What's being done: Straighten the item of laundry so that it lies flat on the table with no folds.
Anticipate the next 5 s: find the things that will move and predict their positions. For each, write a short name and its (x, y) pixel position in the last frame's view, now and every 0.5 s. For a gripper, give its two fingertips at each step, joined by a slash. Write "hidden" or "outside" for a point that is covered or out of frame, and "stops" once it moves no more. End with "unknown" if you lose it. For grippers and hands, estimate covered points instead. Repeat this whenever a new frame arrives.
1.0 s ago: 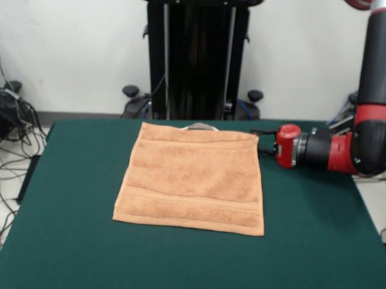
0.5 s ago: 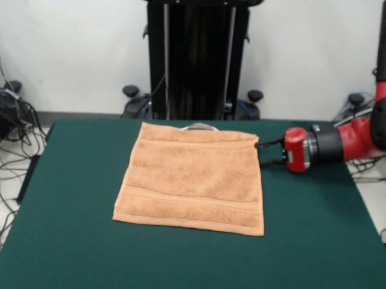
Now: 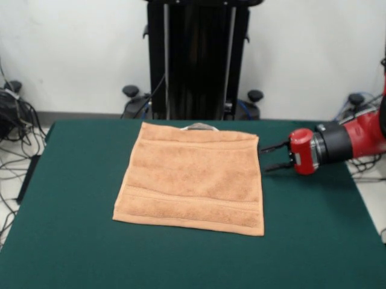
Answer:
gripper: (265, 169)/(262, 157) (260, 166)/(258, 153) (260, 162)/(258, 148) (265, 138)/(261, 122) (272, 119)/(264, 102) (271, 121)/(259, 106) (258, 126)/(245, 113) (242, 115)/(228, 102) (237, 93)/(222, 81) (244, 88)/(227, 77) (252, 87)/(235, 77)

